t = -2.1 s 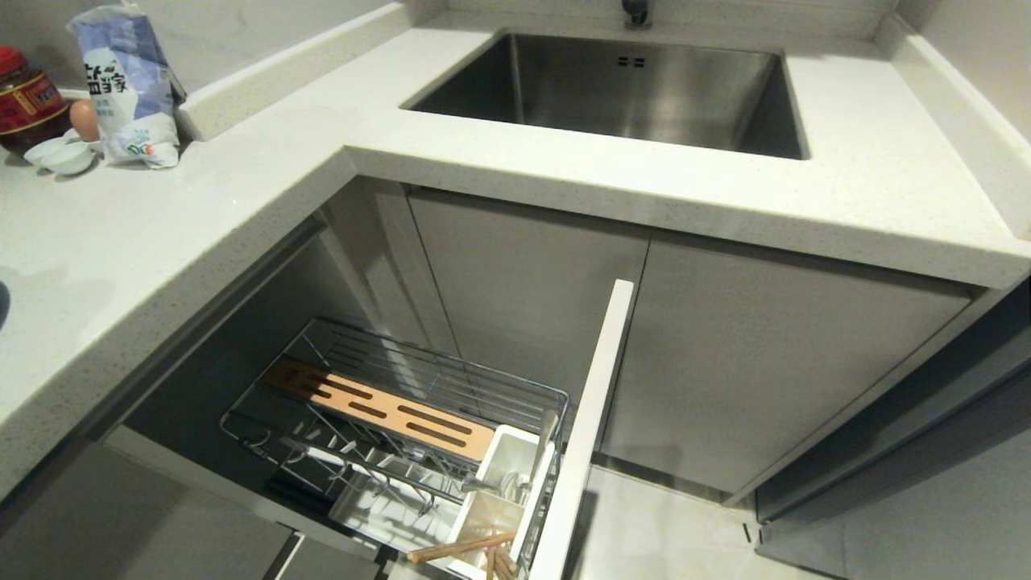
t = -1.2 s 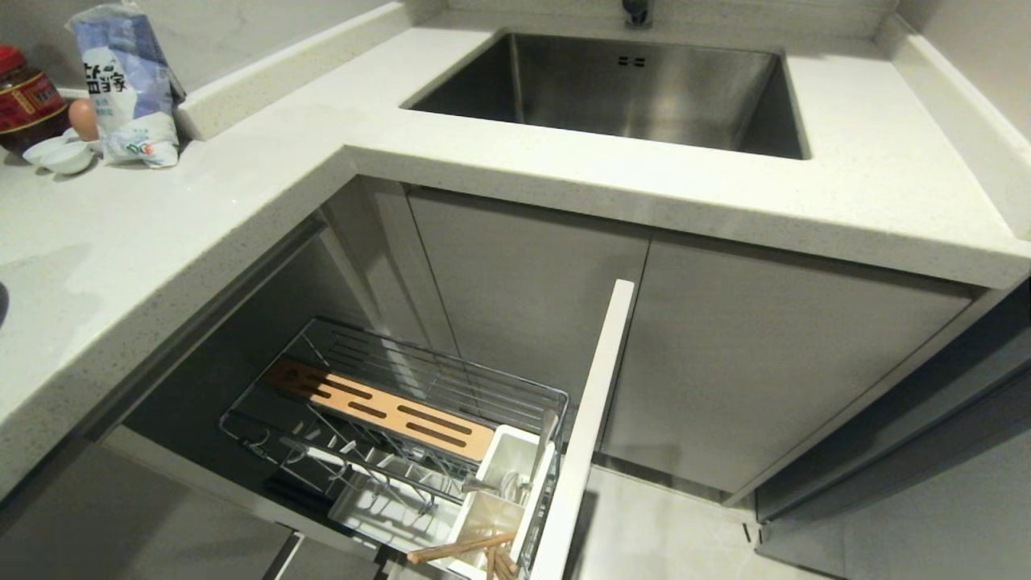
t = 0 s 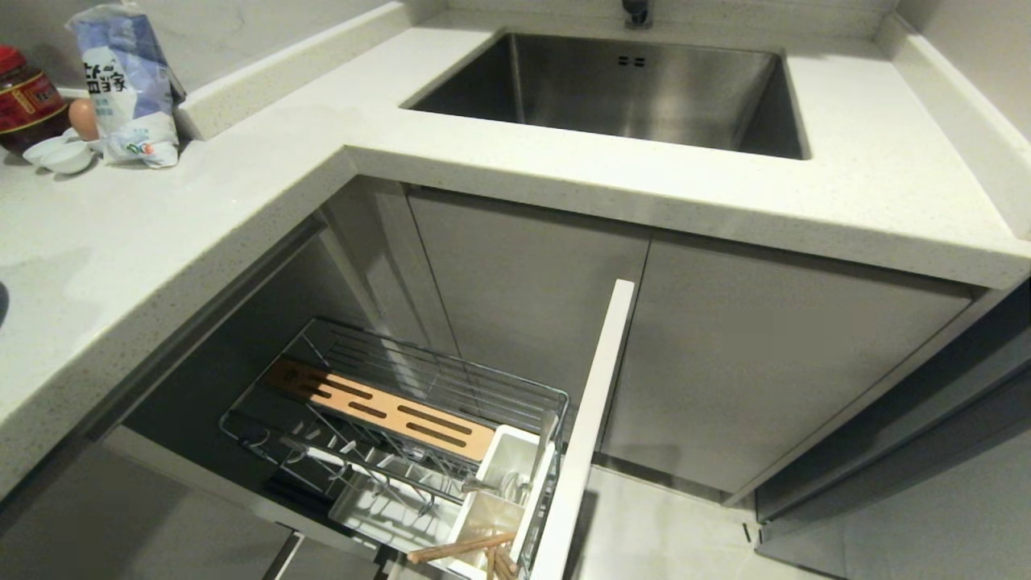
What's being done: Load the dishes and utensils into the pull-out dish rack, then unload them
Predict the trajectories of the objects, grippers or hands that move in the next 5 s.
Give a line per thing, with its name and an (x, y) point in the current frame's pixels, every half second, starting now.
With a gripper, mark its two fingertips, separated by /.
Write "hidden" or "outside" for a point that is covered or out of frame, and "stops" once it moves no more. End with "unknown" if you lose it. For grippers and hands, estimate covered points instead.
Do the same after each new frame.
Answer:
robot's left gripper: outside outside outside (192, 290)/(194, 290) (303, 442)/(304, 442) (395, 484)/(422, 492) (424, 491)/(490, 511) (436, 479)/(513, 496) (433, 480)/(504, 495) (471, 476)/(474, 477) (469, 477)/(471, 477)

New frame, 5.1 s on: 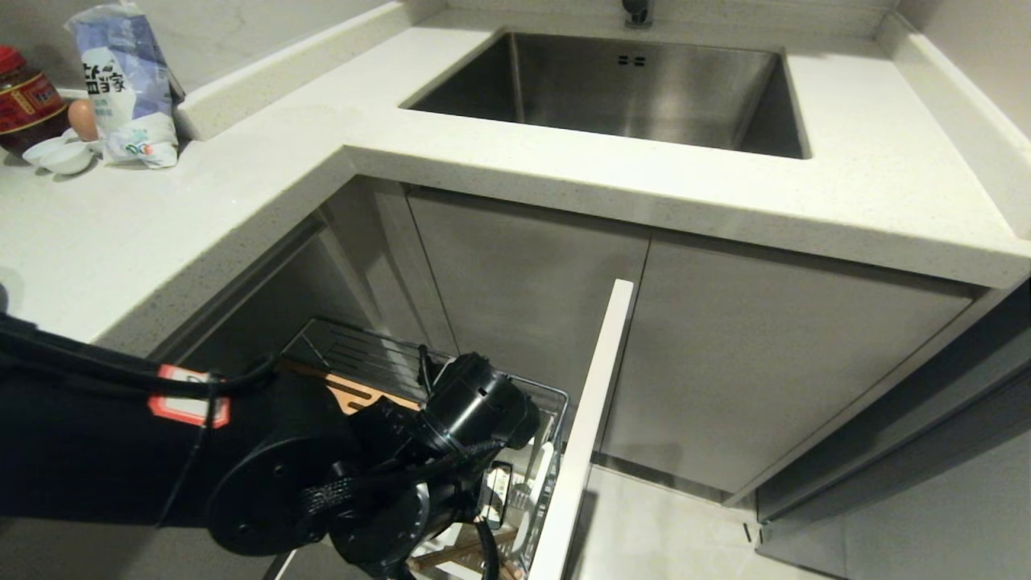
metal spoon: (491, 491) (440, 478) (385, 397) (238, 221) hidden hidden hidden hidden hidden hidden hidden
robot's left gripper: (466, 477)/(468, 477) (408, 465)/(410, 466) (347, 393)/(350, 393) (119, 186)/(123, 185) outside outside outside outside outside outside outside

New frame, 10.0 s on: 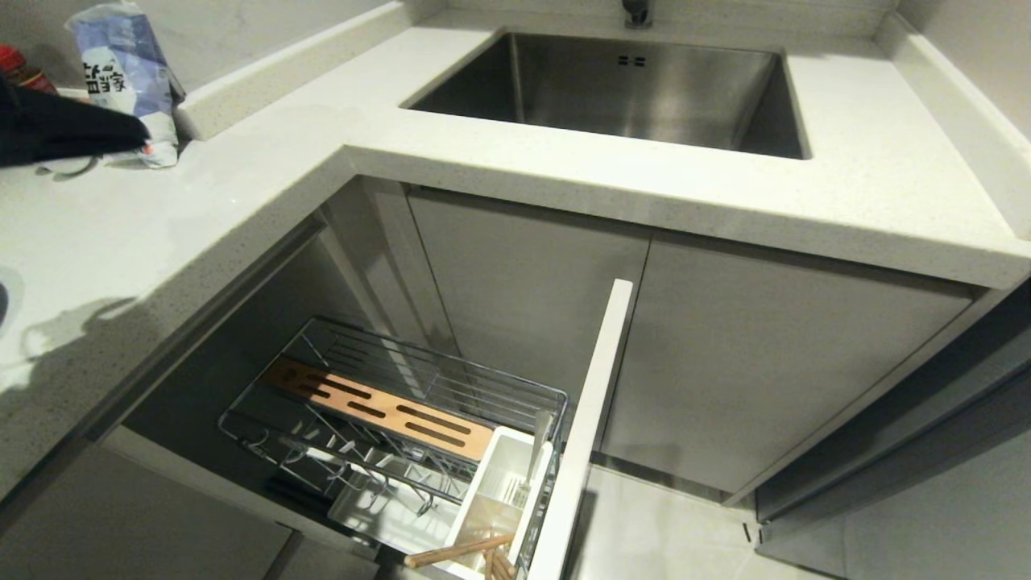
wooden chopsticks: (459, 549) (459, 549) (459, 549) (459, 549) (459, 549) (459, 549) (459, 549) (461, 554) (438, 547) (397, 533) (354, 505)
robot's left gripper: (135, 133)/(137, 132) (316, 393)/(336, 394) (325, 515)/(400, 536) (358, 569)/outside outside outside outside outside outside outside outside

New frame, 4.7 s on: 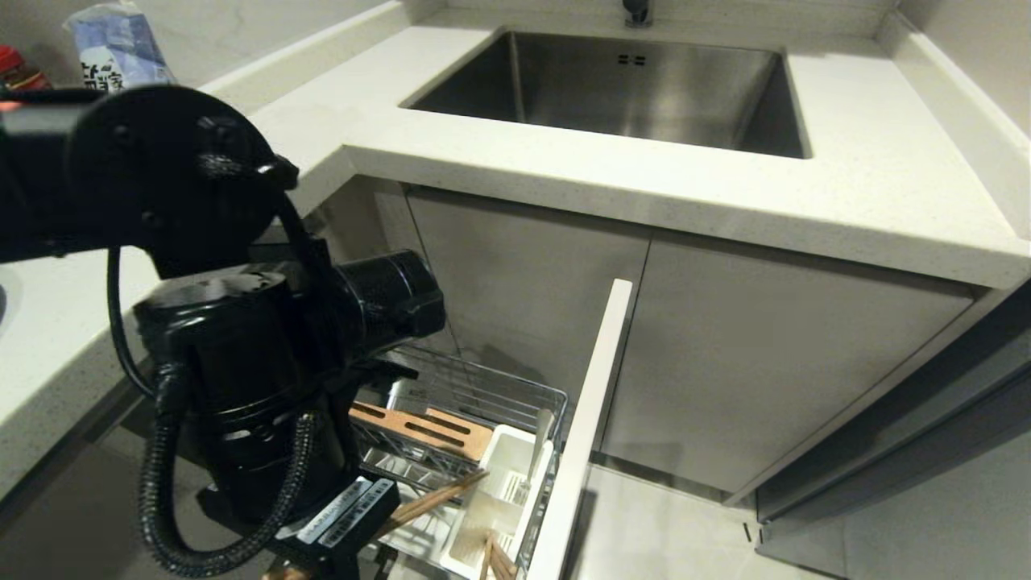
wooden chopsticks: (377, 525) (302, 466) (184, 326) (126, 193) hidden hidden hidden hidden hidden hidden hidden
robot's left gripper: outside (268, 556)/(279, 564) (76, 471)/(82, 479) outside outside outside outside outside outside outside outside

